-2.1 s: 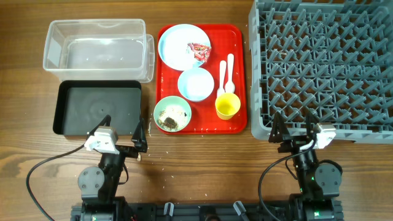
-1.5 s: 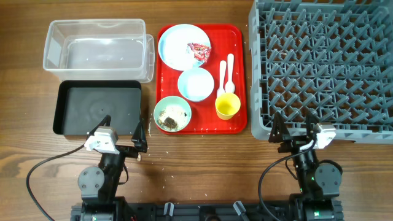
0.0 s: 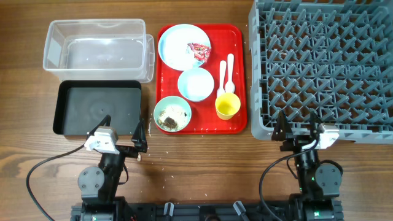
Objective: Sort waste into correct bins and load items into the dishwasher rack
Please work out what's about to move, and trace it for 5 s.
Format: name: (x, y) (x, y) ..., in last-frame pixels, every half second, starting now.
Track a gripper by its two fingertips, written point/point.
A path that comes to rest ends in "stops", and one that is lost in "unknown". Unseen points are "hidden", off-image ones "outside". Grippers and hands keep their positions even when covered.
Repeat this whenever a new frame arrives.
crumpled white napkin: (182, 56) (182, 56) (182, 56) (182, 56) (182, 56) (184, 57) (180, 51) (165, 33) (123, 48) (119, 52) (119, 52)
robot's left gripper: (110, 116)/(141, 119) (108, 111)/(140, 116) (94, 82)/(131, 88) (130, 24)/(162, 22) (168, 24)/(195, 26) (177, 45)/(202, 49) (186, 51)/(186, 52) (163, 20)/(163, 20) (110, 35)/(127, 32) (148, 21)/(175, 15) (187, 48)/(207, 37)
robot's right gripper: (286, 106)/(311, 113) (287, 103)/(316, 103) (287, 81)/(325, 76) (280, 62)/(317, 60) (272, 64)/(305, 69) (272, 64)/(305, 70) (272, 64)/(305, 70) (272, 64)/(305, 70) (272, 64)/(305, 70) (272, 64)/(305, 70) (272, 68)/(305, 75)

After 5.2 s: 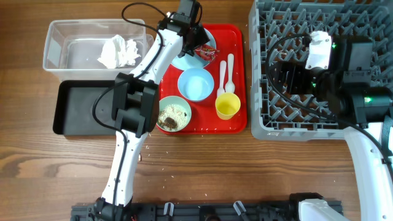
red wrapper: (201, 52) (199, 55) (139, 45) (115, 48) (121, 61) (123, 66) (123, 66) (123, 66) hidden (123, 66) (123, 66)
green bowl: (173, 114) (173, 114) (173, 114) (173, 114) (173, 114) (173, 114) (172, 113) (161, 105) (133, 98) (109, 96) (98, 82)
rice and food scraps: (173, 117) (173, 117) (173, 117) (173, 117) (173, 117) (173, 117) (172, 117) (161, 109) (131, 103) (107, 110) (106, 112)
robot's left gripper: (188, 48)/(204, 39) (193, 46)/(193, 46) (127, 10)/(127, 10) (99, 45)/(119, 33) (152, 80)/(177, 76) (181, 106)/(198, 110) (191, 114)/(194, 115) (192, 110)/(192, 110) (139, 92)/(139, 92) (108, 85)/(108, 85) (89, 74)/(89, 74)

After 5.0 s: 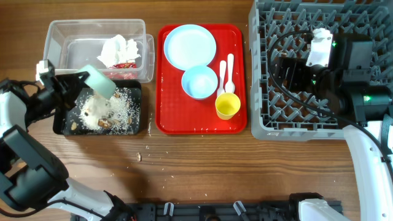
green bowl: (98, 82) (97, 83) (131, 84) (168, 101) (181, 112) stops
yellow cup: (227, 106) (227, 106) (227, 106) (227, 106) (227, 106) (228, 106) (223, 89) (217, 68) (212, 60) (216, 57) (249, 71)
robot's left gripper: (89, 74)/(89, 74) (86, 72)/(85, 72) (100, 73)/(100, 73) (194, 113)/(194, 113) (181, 102)/(195, 101) (207, 93)/(223, 97) (218, 105)/(218, 105) (203, 64)/(203, 64) (208, 65)/(208, 65) (208, 66)/(209, 63) (187, 57)/(192, 52)
robot's right gripper: (272, 65)/(304, 73) (272, 65)/(304, 73) (272, 64)/(303, 73) (271, 63)/(302, 72) (258, 62)/(287, 70) (278, 61)/(305, 76) (287, 64)/(314, 81) (251, 61)/(270, 68) (208, 64)/(215, 58) (203, 65)/(209, 62) (273, 63)/(285, 73)

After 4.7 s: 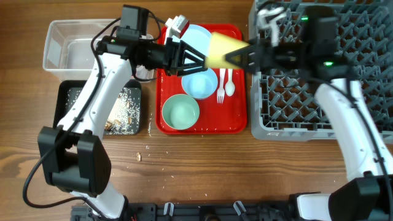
green bowl: (181, 112) (181, 112) (181, 112) (181, 112) (181, 112) (193, 101) (209, 87) hidden (291, 17) (286, 23) (278, 34)
yellow cup: (226, 52) (264, 84) (277, 103) (274, 111) (273, 116) hidden (273, 116) stops
robot's left gripper: (207, 66)/(207, 61) (179, 65)/(189, 60) (170, 73)/(184, 70) (169, 73)/(183, 70) (124, 71)/(143, 61) (116, 76)/(140, 61) stops
robot's right gripper: (225, 53)/(231, 54) (280, 86)/(297, 96) (279, 107)/(299, 114) (266, 84)/(290, 93) (200, 101)/(215, 103) (208, 117)/(208, 117) (306, 56)/(307, 57) (320, 51)/(320, 51) (306, 23)/(306, 23) (301, 23)/(303, 23) (271, 32)/(290, 29)

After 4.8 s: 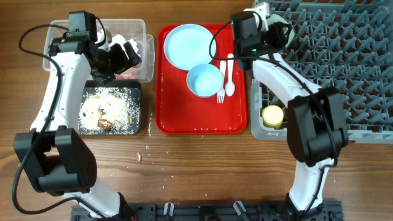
green bowl: (279, 31) (276, 37) (274, 39) stops
light blue bowl: (204, 80) (204, 80) (204, 80) (201, 81) (200, 79) hidden (315, 63) (305, 63) (303, 63) (305, 64) (296, 69)
robot's right gripper: (279, 30)/(291, 29) (254, 34)/(276, 29) (212, 64)/(234, 66) (215, 81)/(223, 83) (219, 85)/(219, 85) (329, 62)/(329, 62) (331, 60)/(331, 60) (314, 56)/(314, 56) (306, 57)/(306, 57) (310, 53)/(311, 53) (296, 55)/(297, 54)

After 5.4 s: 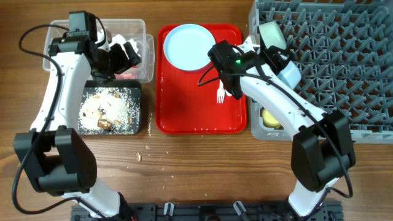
light blue bowl: (287, 75) (274, 83) hidden hidden hidden hidden (274, 83) stops
light blue plate: (190, 47) (190, 47) (190, 47) (190, 47) (191, 48) (189, 59) (236, 41) (290, 37) (312, 52) stops
robot's right gripper: (280, 61)/(293, 51) (257, 54)/(278, 44) (188, 76)/(216, 66) (208, 33)/(231, 41) (209, 57)/(216, 62) (216, 72)/(216, 72) (254, 36)/(254, 36) (352, 34)/(352, 34) (333, 42)/(342, 41) (276, 35)/(311, 37) (214, 64)/(236, 68)

